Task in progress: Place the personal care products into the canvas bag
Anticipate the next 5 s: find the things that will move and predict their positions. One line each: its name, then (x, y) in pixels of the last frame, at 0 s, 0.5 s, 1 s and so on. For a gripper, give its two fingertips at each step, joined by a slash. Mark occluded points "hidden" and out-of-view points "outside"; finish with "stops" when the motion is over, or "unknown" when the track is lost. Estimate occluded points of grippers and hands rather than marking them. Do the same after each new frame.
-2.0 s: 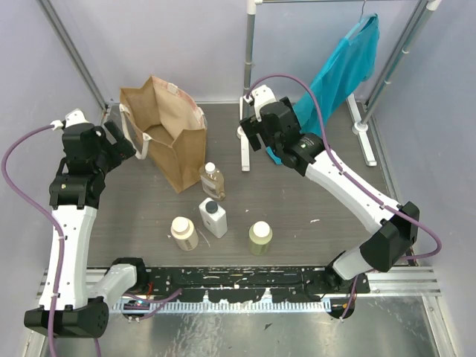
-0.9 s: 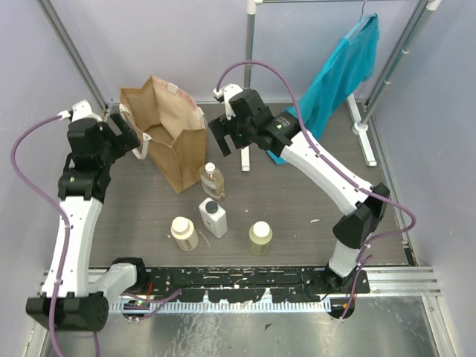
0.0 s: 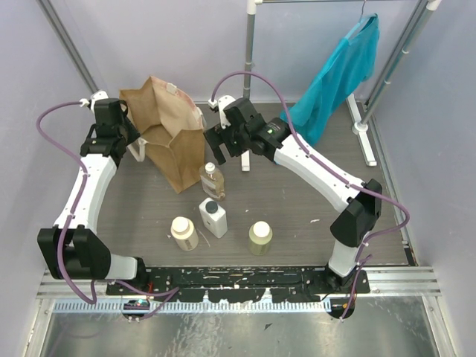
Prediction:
tan canvas bag: (165, 133) (161, 143) (158, 149) (158, 150) (158, 150) (158, 150) (158, 150) (158, 150) (159, 150) (159, 152) (160, 154)
clear amber bottle: (212, 182) (212, 182) (212, 182) (212, 182) (213, 182) (222, 179) (220, 145) (203, 124) (180, 119) (169, 146) (174, 158)
left gripper: (132, 131)/(139, 137) (133, 147)/(138, 152) (135, 161)/(138, 165) (135, 164)/(139, 167) (135, 164)/(139, 167) (137, 165)/(140, 169) (137, 166)/(140, 169) (137, 167)/(140, 171) (137, 169)/(140, 172) (138, 172)/(141, 175) (138, 173)/(141, 176)
right gripper: (221, 164)/(235, 156) (218, 170)/(231, 162) (208, 189)/(222, 180) (213, 198)/(225, 190) (211, 188)/(220, 183) (217, 183)/(225, 178) (213, 153)/(221, 148) (198, 133)/(207, 128) (177, 125)/(187, 120) (169, 148)/(179, 143) (174, 158)/(183, 153)

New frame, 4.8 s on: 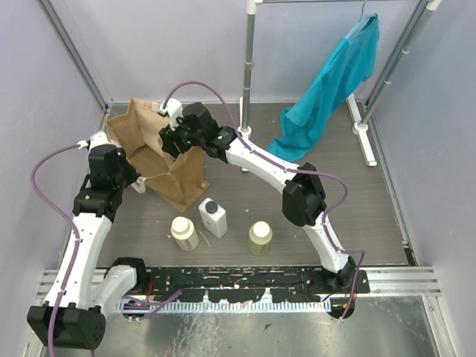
clear amber bottle: (173, 155) (177, 164) (178, 169) (178, 170) (178, 170) (178, 170) (178, 170) (178, 170) hidden hidden (161, 177)
white bottle with dark cap: (213, 218) (213, 218) (213, 218) (213, 218) (213, 218) (213, 218) (215, 218) (209, 199) (185, 150) (172, 145) (164, 155)
left gripper: (138, 173)/(141, 176) (138, 173)/(141, 176) (138, 173)/(141, 176) (138, 173)/(141, 176) (133, 159)/(144, 176) (131, 149)/(148, 176) (131, 148)/(148, 176) (136, 162)/(145, 178) (140, 173)/(144, 179) stops
right gripper: (173, 156)/(183, 151) (175, 162)/(184, 156) (177, 163)/(188, 157) (197, 155)/(210, 148) (217, 196)/(228, 187) (219, 224)/(230, 213) (215, 226)/(225, 218) (212, 207)/(221, 201) (199, 168)/(209, 162) (183, 156)/(192, 151) (171, 164)/(180, 158)

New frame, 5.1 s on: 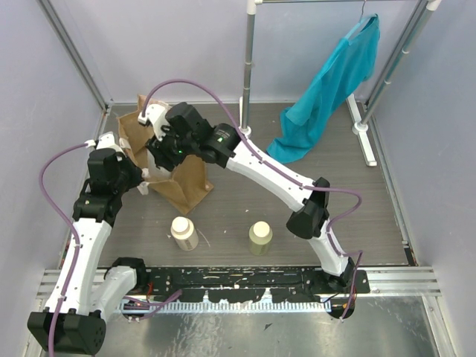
tan canvas bag: (166, 155) (167, 155) (170, 155) (178, 155) (178, 156) (181, 162) (183, 165) (184, 165) (186, 165) stops
clear amber bottle: (161, 177) (162, 177) (167, 175) (179, 168) (180, 169) (185, 176) (186, 184) (187, 184) (188, 180) stops
white bottle with dark cap: (161, 161) (172, 159) (182, 153) (190, 150) (193, 152) (202, 168) (196, 181) (193, 182) (197, 168) (199, 155) (195, 155)
right gripper: (169, 170)/(178, 164) (178, 172)/(186, 165) (188, 164)/(197, 158) (196, 160)/(204, 154) (196, 163)/(205, 157) (201, 178)/(211, 174) (196, 189)/(205, 186) (193, 190)/(202, 186) (199, 177)/(207, 171) (198, 161)/(206, 155) (194, 162)/(202, 156)

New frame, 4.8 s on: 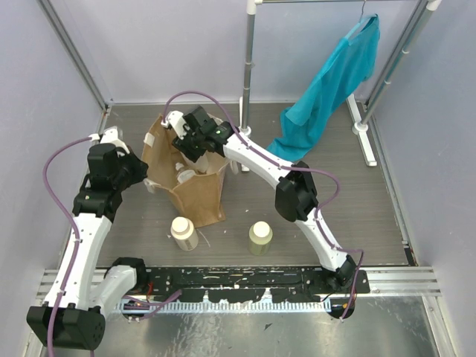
green bottle with white cap: (260, 238) (260, 238) (260, 238) (260, 238) (260, 238) (260, 238) (260, 238) (261, 239) (261, 239) (257, 222) hidden
right gripper: (193, 161)/(202, 155) (195, 163)/(204, 157) (200, 166)/(209, 157) (207, 156)/(219, 146) (241, 171)/(256, 163) (255, 221)/(270, 212) (255, 241)/(269, 232) (254, 248)/(269, 238) (256, 249)/(270, 239) (251, 235)/(264, 226) (238, 199)/(249, 191)

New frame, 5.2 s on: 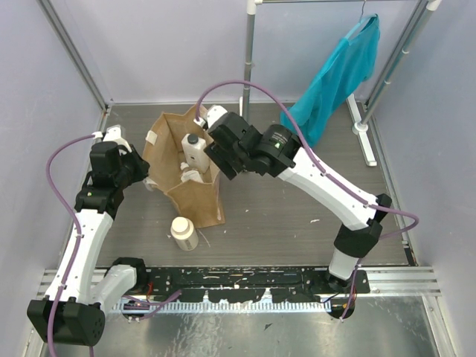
left gripper: (150, 166)/(148, 176) (149, 166)/(148, 176) (147, 168)/(147, 178) (152, 171)/(149, 181) (156, 174)/(151, 184) stops
right gripper: (231, 178)/(241, 170) (212, 147)/(222, 139) (189, 161)/(200, 153) (186, 168)/(196, 159) (182, 175)/(192, 166) (186, 171)/(196, 162) (187, 167)/(196, 159) (186, 162)/(196, 154) (183, 160)/(194, 153) (179, 160)/(191, 153) (176, 157)/(189, 150)

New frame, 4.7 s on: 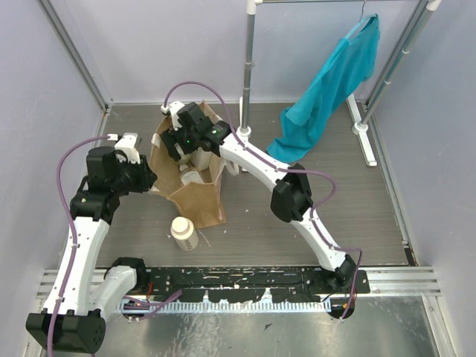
green bottle with white cap: (183, 151) (191, 160) (194, 164) (194, 164) (193, 164) (193, 163) (195, 164) (195, 164) (193, 168) stops
left gripper: (157, 177)/(152, 186) (157, 177)/(152, 186) (157, 177)/(152, 186) (155, 174)/(150, 183) (152, 171)/(149, 181) stops
right gripper: (176, 160)/(190, 152) (175, 155)/(189, 147) (181, 156)/(194, 147) (194, 162)/(207, 153) (193, 169)/(205, 160) (194, 153)/(206, 145) (199, 151)/(210, 143) (197, 152)/(209, 144) (187, 163)/(199, 154) (191, 164)/(203, 155) (206, 173)/(218, 163)

